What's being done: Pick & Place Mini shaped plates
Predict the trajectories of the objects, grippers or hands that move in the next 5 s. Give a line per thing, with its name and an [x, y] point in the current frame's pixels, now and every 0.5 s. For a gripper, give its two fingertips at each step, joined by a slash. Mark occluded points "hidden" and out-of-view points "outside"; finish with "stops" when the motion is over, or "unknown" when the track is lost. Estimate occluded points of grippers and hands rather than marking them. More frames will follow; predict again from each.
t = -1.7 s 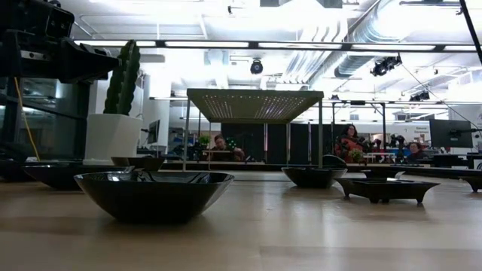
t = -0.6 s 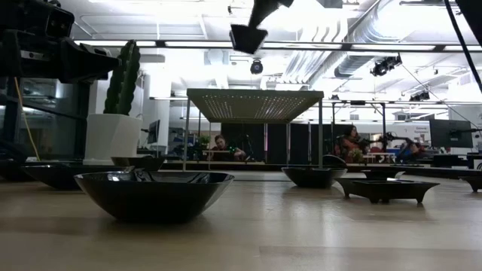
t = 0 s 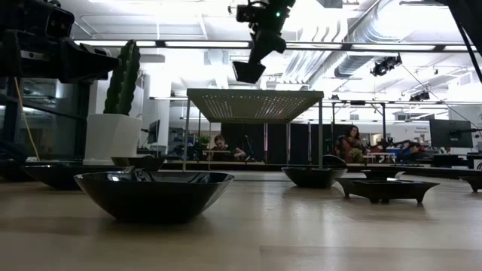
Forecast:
small black square cup: [249, 72] [246, 80] [244, 89] hidden hidden hidden hidden hidden hidden hidden hidden
robot's right gripper: [249, 67]/[249, 67] [246, 77]/[246, 77] [244, 84]/[244, 84] [244, 90]/[244, 90] [245, 92]/[245, 92] [246, 92]/[246, 90] [249, 79]/[250, 77] [286, 63]/[289, 63] [316, 58]/[321, 58] [339, 71]/[345, 73] [379, 109]/[390, 110]

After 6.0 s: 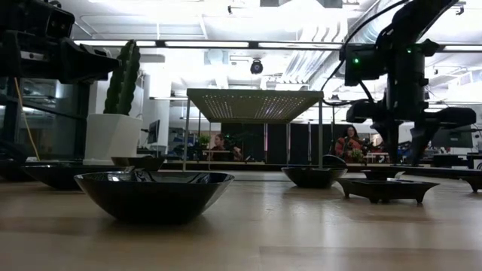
shallow black mini plate: [383, 175] [383, 175] [383, 175] [383, 175] [383, 175] [383, 175] [383, 175] [380, 175] [375, 172] [372, 164] [370, 157]
robot's right gripper: [394, 164]/[412, 166] [392, 172]/[410, 174] [392, 172]/[410, 174] [392, 172]/[409, 174] [395, 173]/[405, 174] [396, 173]/[404, 174] [396, 173]/[404, 174] [392, 178]/[401, 180] [391, 179]/[397, 180] [392, 175]/[392, 175] [388, 155]/[388, 155]

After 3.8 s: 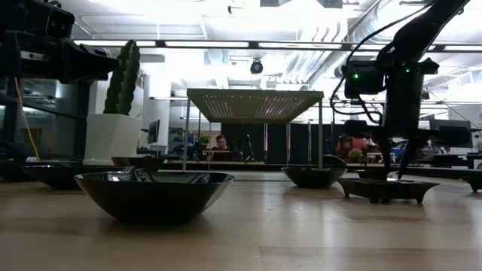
shallow black mini plate: [376, 175] [373, 167] [371, 160] [368, 141] [363, 113] [343, 79] [304, 75] [263, 84] hidden hidden hidden
robot's right gripper: [390, 179]/[398, 180] [393, 179]/[393, 179] [389, 163]/[389, 163] [383, 142]/[383, 142] [378, 113]/[378, 114] [358, 76]/[358, 76] [308, 74]/[308, 74] [268, 87]/[268, 87] [256, 96]/[256, 96] [259, 98]/[259, 98] [257, 103]/[257, 103]

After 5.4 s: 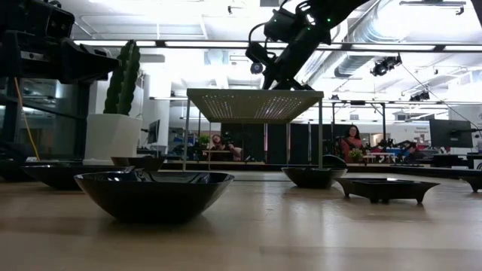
robot's right gripper: [257, 103]/[257, 103] [255, 102]/[259, 105] [263, 86]/[270, 92] [296, 73]/[305, 81] [361, 86]/[371, 95] [437, 115]/[449, 122] [468, 126]/[479, 130] outside outside outside outside

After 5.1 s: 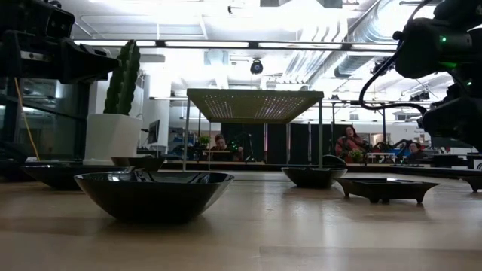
black footed mini plate: [480, 183] [480, 183] [479, 182] [476, 181] [464, 174] [436, 151] [380, 94] [333, 38] [304, 37] [278, 53] [261, 65]
robot's right gripper: outside outside outside outside outside [454, 150]/[454, 150] [395, 100]/[395, 100] [346, 36]/[346, 36] [310, 37]/[310, 37] [284, 54]/[284, 54] [266, 59]/[266, 60]

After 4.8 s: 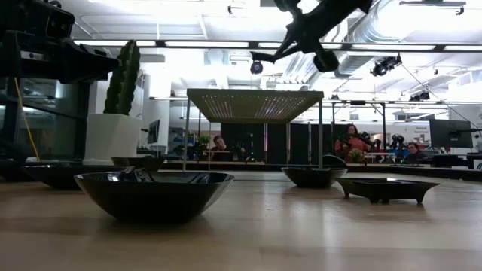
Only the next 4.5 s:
black footed mini plate: [265, 58] [254, 75] [249, 88] [252, 92] hidden hidden hidden hidden hidden hidden
robot's right gripper: [272, 58]/[272, 58] [257, 69]/[257, 69] [257, 86]/[257, 86] [260, 90]/[260, 90] [260, 92]/[260, 92] [259, 92]/[259, 92] [259, 91]/[259, 91] [257, 95]/[257, 95] [256, 94]/[258, 96] [252, 90]/[260, 97]

